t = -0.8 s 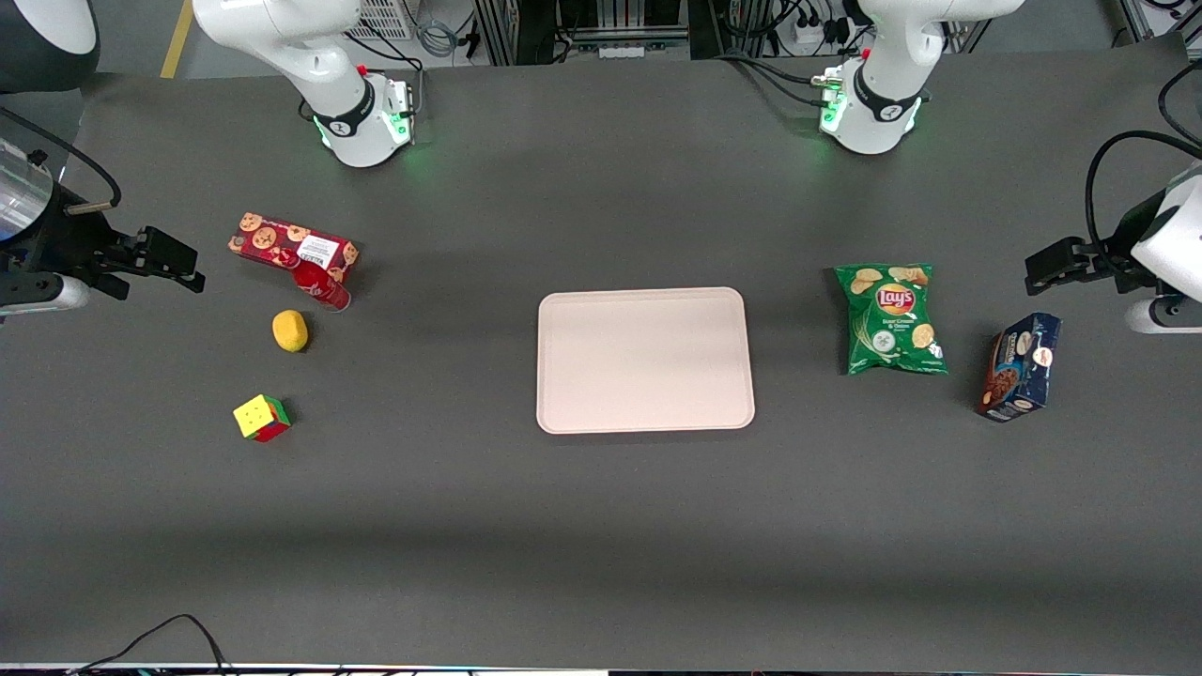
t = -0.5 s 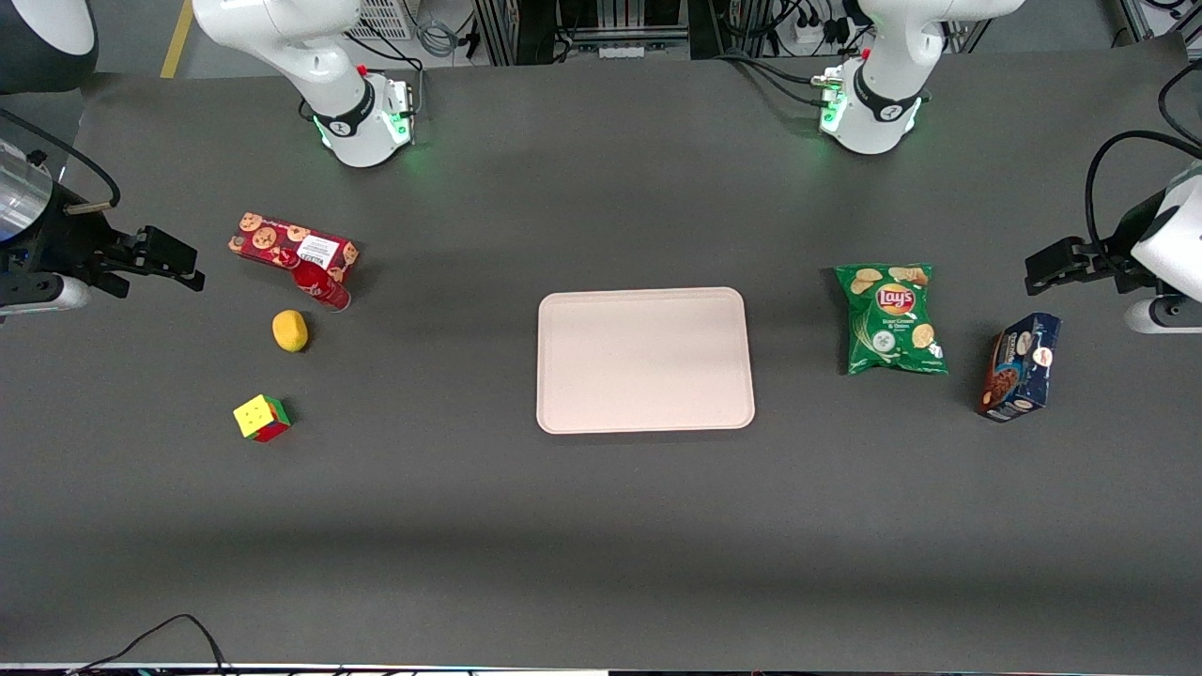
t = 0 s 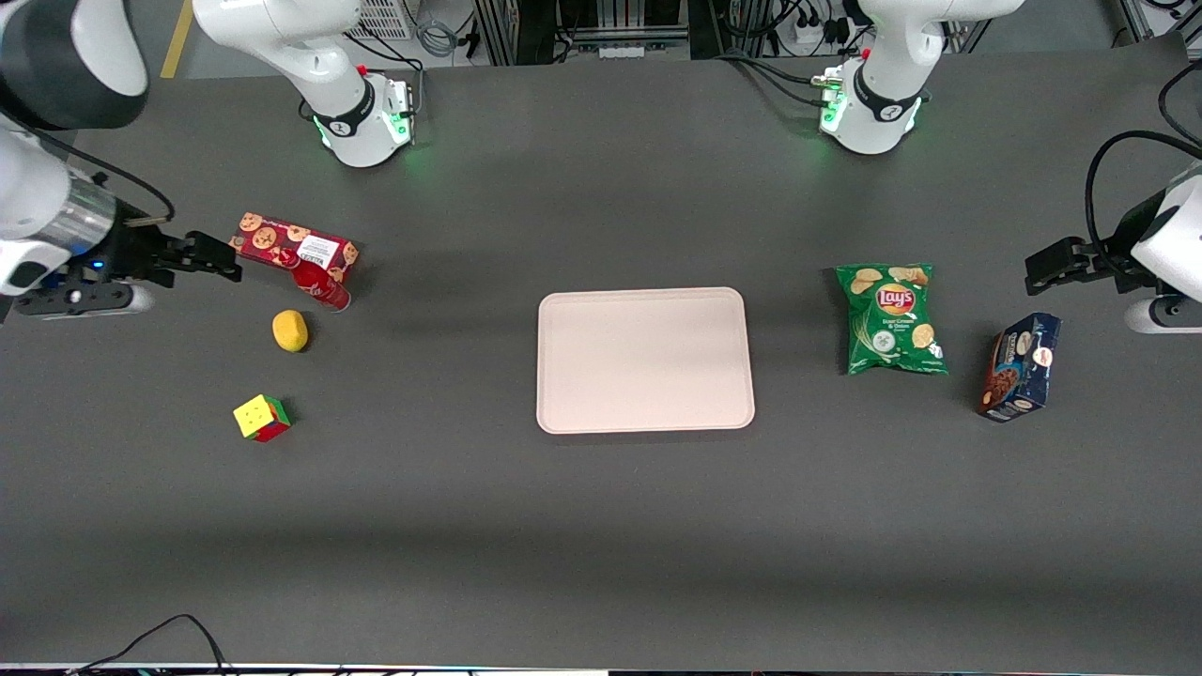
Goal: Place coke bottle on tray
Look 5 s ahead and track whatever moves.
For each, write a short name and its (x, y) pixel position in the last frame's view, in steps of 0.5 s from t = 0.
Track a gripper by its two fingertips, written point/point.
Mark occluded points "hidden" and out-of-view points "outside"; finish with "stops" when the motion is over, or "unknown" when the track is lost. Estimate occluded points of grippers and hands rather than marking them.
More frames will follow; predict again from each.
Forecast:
red coke bottle: (319, 284) (319, 284) (319, 284) (319, 284) (319, 284) (319, 284) (319, 284) (302, 284) (291, 274) (342, 283) (450, 308)
gripper: (177, 282)/(239, 276) (237, 263)/(291, 257) (256, 267)/(308, 259) (266, 268)/(316, 259) (273, 268)/(322, 260) (288, 268)/(314, 264) (291, 268)/(308, 265) (275, 267)/(293, 264) (238, 259)/(259, 255) (293, 252)/(317, 248) (427, 287)/(450, 286)

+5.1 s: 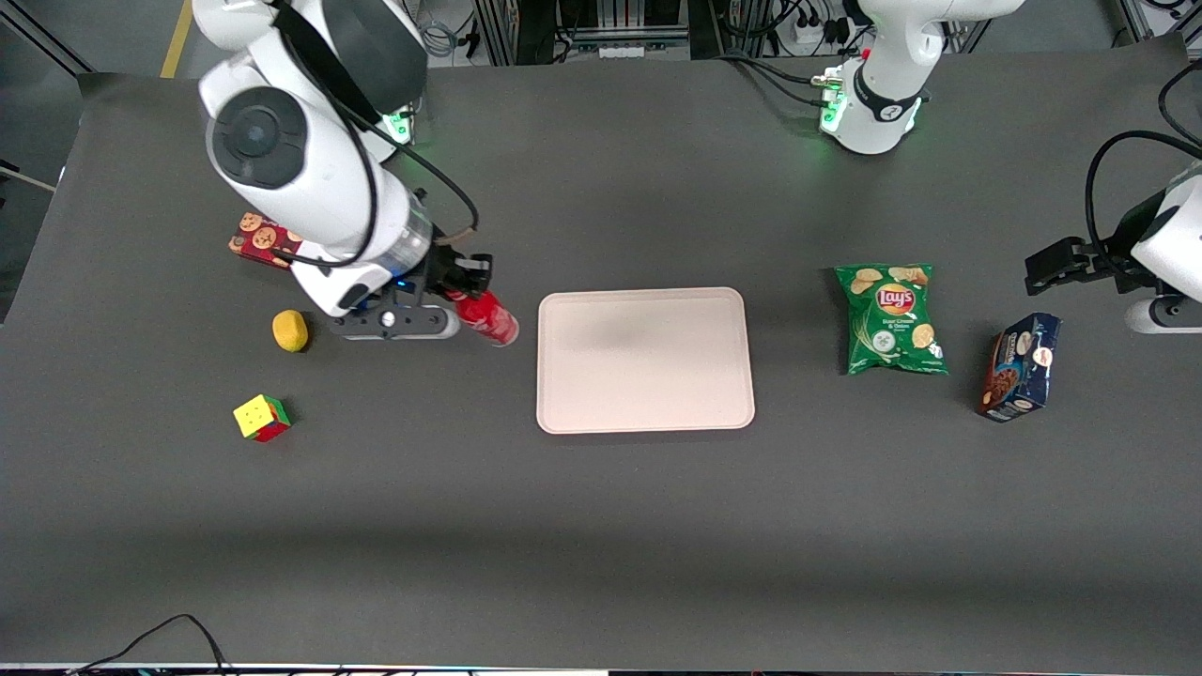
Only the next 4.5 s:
red coke bottle: (485, 315) (535, 333) (563, 354) (569, 365) stops
gripper: (455, 293)/(478, 293) (511, 309)/(533, 310) (545, 334)/(566, 336) (553, 349)/(573, 351) (555, 354)/(574, 355) (555, 355)/(580, 357) (523, 362)/(581, 368) (369, 356)/(434, 362) (195, 324)/(259, 324) (166, 307)/(230, 305)

